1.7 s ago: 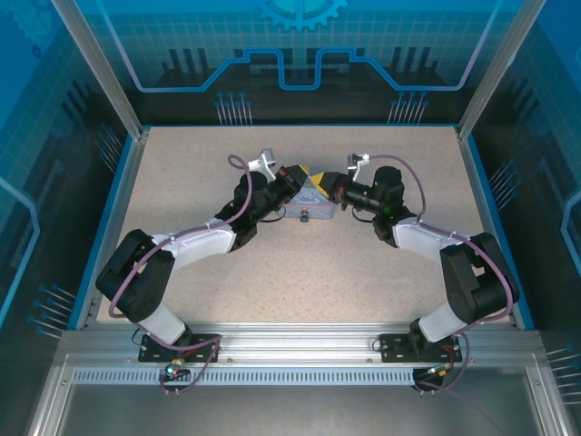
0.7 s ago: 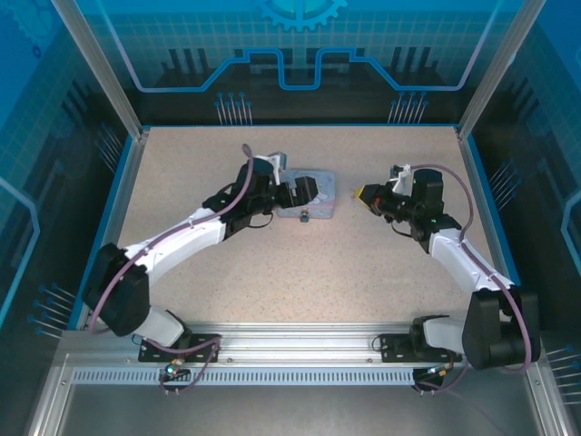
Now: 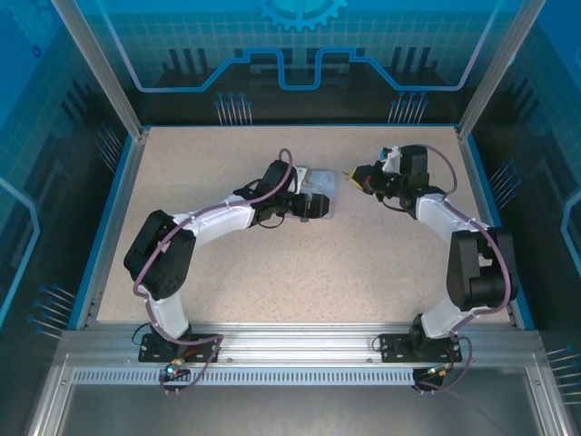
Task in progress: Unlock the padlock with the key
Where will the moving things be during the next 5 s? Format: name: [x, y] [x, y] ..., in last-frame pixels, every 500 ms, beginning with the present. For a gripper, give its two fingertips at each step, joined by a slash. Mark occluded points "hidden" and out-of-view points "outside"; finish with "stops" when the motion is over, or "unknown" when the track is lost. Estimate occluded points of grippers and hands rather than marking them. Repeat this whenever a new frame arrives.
blue and pink tin box: [306, 193] [306, 193] [306, 193] [306, 193] [308, 191] [309, 189] [312, 188] stops
small metal key: [346, 173] [336, 168] [325, 160] [318, 158] [312, 160] [309, 164] [308, 164] [308, 165] stops
robot's left gripper: [300, 202]/[326, 206] [294, 195]/[320, 199] [293, 222]/[318, 225] [292, 223]/[316, 228] [300, 215]/[324, 220] [307, 216]/[330, 220] [310, 213]/[331, 215] [313, 215]/[330, 214] [313, 213]/[333, 213] [317, 213]/[332, 211] [316, 213]/[330, 209]
robot's right gripper: [349, 176]/[349, 176] [341, 165]/[341, 165] [326, 162]/[326, 162] [321, 159]/[321, 160] [313, 159]/[313, 159] [309, 164]/[309, 164] [309, 165]/[310, 165] [309, 165]/[309, 165] [308, 168]/[308, 168] stops

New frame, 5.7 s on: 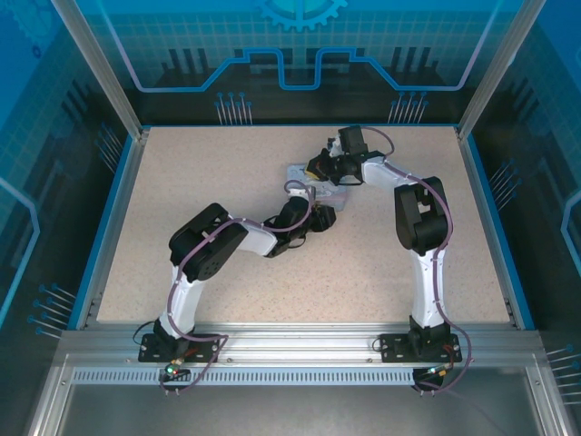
small metal key: [304, 170] [304, 170] [304, 170] [306, 172] [312, 176] [317, 182] [318, 188] stops
robot's left gripper: [319, 214]/[332, 213] [321, 214]/[332, 211] [321, 213]/[328, 211] [322, 213]/[324, 212] [315, 217]/[317, 217] [311, 221]/[313, 221] [305, 222]/[313, 220] [309, 222]/[317, 220] stops
robot's right gripper: [306, 172]/[306, 172] [306, 172]/[306, 172] [306, 172]/[306, 172] [307, 172]/[308, 172] [316, 173]/[316, 173] [320, 184]/[320, 184] [322, 190]/[322, 190] stops

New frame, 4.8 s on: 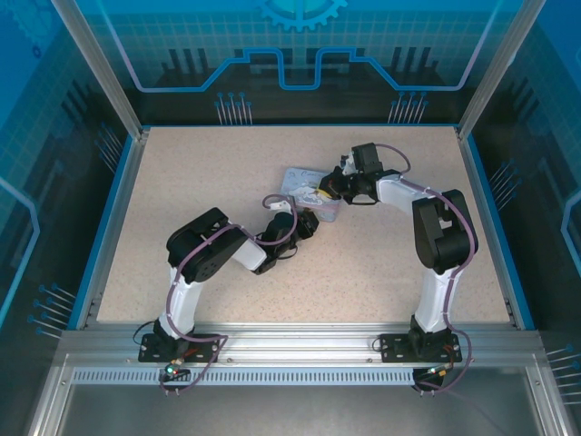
small metal key: [315, 188] [315, 188] [325, 187] [330, 192] [330, 207] [330, 221] [327, 218] [323, 215] stops
robot's left gripper: [310, 219]/[315, 217] [312, 219]/[314, 218] [313, 219]/[315, 218] [317, 222]/[319, 221] [317, 218]/[318, 216] [308, 214]/[309, 212] [309, 206]/[310, 204] stops
robot's right gripper: [318, 189]/[318, 190] [318, 189]/[318, 189] [322, 170]/[322, 170] [339, 214]/[340, 214] [341, 233]/[341, 233] [335, 227]/[335, 227] [329, 219]/[330, 220] [327, 216]/[327, 216] [323, 216]/[323, 216] [324, 211]/[324, 211] [325, 215]/[325, 216]

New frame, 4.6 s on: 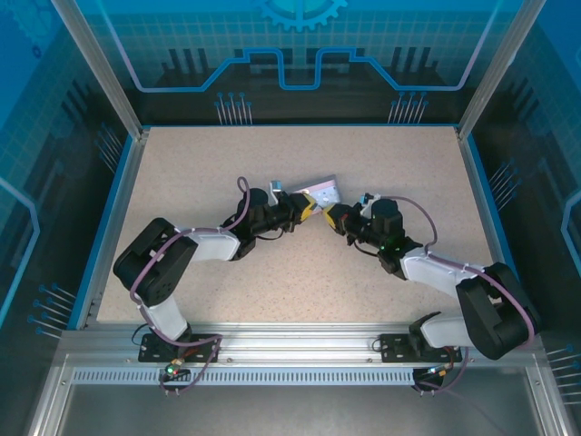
blue and pink tin box: [310, 198] [310, 198] [310, 198] [310, 198] [309, 197] [306, 194] [300, 191] [298, 190] [295, 190] [295, 191] [298, 194]
small padlock: [314, 206] [314, 206] [314, 206] [314, 206] [313, 206] [310, 204] [305, 201] [302, 200] [300, 200] [300, 202] [303, 205]
small metal key: [322, 211] [321, 213] [318, 213] [318, 212] [318, 211] [315, 209] [311, 205] [310, 203] [310, 200] [309, 199] [306, 208]
robot's left gripper: [313, 205]/[313, 202] [313, 205]/[313, 202] [313, 205]/[314, 203] [313, 205]/[314, 203] [313, 205]/[314, 203] [311, 203]/[311, 200] [305, 200]/[305, 198] [303, 199]/[304, 196] stops
robot's right gripper: [325, 211]/[325, 211] [324, 216]/[324, 216] [322, 214]/[322, 215] [322, 214]/[322, 214] [322, 212]/[322, 212] [319, 210]/[319, 210] [313, 205]/[313, 205] [312, 204]/[312, 204] [312, 200]/[312, 201] [310, 199]/[310, 199] [306, 204]/[306, 204]

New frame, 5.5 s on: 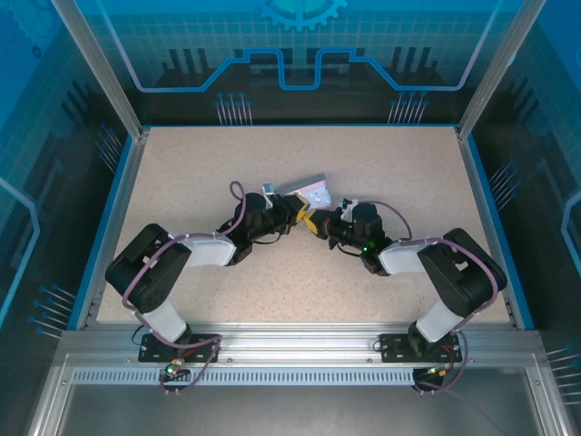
small padlock: [306, 209] [303, 219] [300, 230] [297, 236] [295, 234] stops
small metal key: [304, 216] [313, 221] [322, 226] [325, 226] [317, 218] [310, 210] stops
robot's left gripper: [305, 205]/[306, 203] [301, 221]/[303, 219] [295, 233]/[297, 231] [287, 238]/[301, 228] [278, 231]/[292, 218] [299, 210]/[303, 203] [300, 213]/[305, 205] [303, 215]/[306, 211] [306, 211]/[306, 211] [299, 214]/[305, 206] [301, 213]/[305, 208]
robot's right gripper: [306, 217]/[306, 217] [326, 220]/[326, 220] [329, 226]/[329, 226] [330, 228]/[330, 228] [323, 218]/[323, 218] [313, 211]/[313, 211] stops

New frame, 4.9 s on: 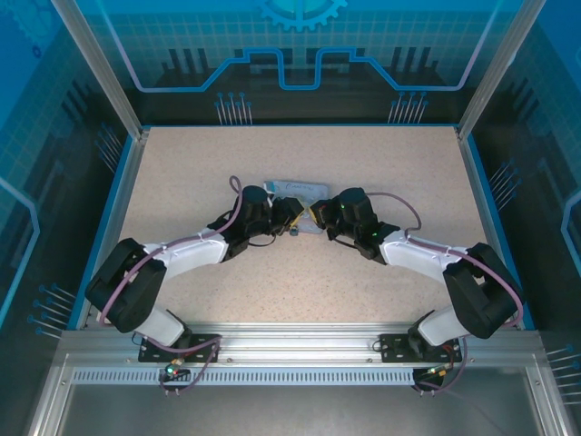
small metal key: [308, 207] [308, 207] [307, 206] [304, 198] [313, 193] [314, 197] [314, 198] [314, 199] [320, 202] [314, 207] [309, 211]
robot's left gripper: [301, 213]/[304, 208] [302, 212]/[304, 209] [305, 211]/[306, 210] [302, 199]/[302, 199] [309, 195]/[309, 195] [310, 198]/[310, 198] [311, 199]/[311, 199] [312, 198]/[312, 198] [304, 199]/[309, 191] [281, 241]/[297, 238] [279, 237]/[297, 240]
robot's right gripper: [311, 208]/[311, 208] [311, 208]/[311, 208] [311, 207]/[311, 207] [330, 188]/[335, 201] [321, 188]/[324, 192] [318, 192]/[321, 196] [317, 197]/[318, 198] [317, 200]/[318, 200] [321, 203]/[321, 203] [323, 210]/[323, 210] [312, 207]/[312, 207]

